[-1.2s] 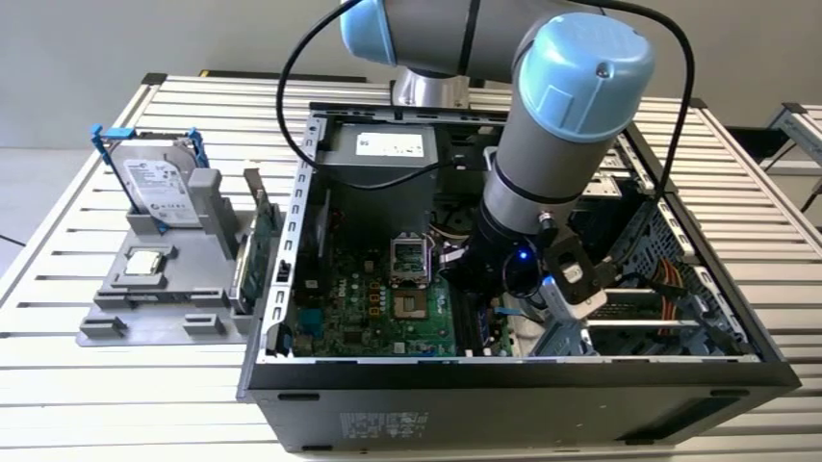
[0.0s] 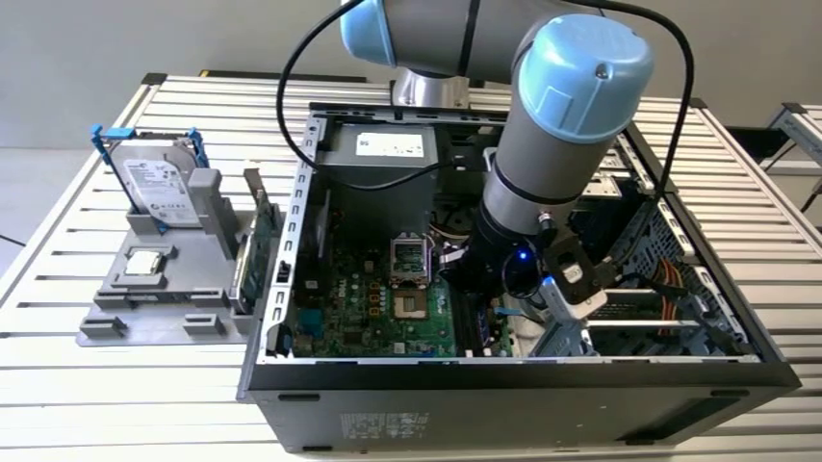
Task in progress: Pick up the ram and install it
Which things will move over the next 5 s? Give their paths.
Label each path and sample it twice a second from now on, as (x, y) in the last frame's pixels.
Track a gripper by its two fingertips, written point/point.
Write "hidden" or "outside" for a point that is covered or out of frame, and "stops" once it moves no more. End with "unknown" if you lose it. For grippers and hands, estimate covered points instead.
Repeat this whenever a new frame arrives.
gripper: (479, 305)/(479, 305) (512, 301)/(451, 300) (517, 299)/(448, 297) (521, 290)/(450, 288) (525, 284)/(452, 282) (524, 283)/(451, 282) (524, 282)/(451, 281) (490, 287)/(481, 287) stops

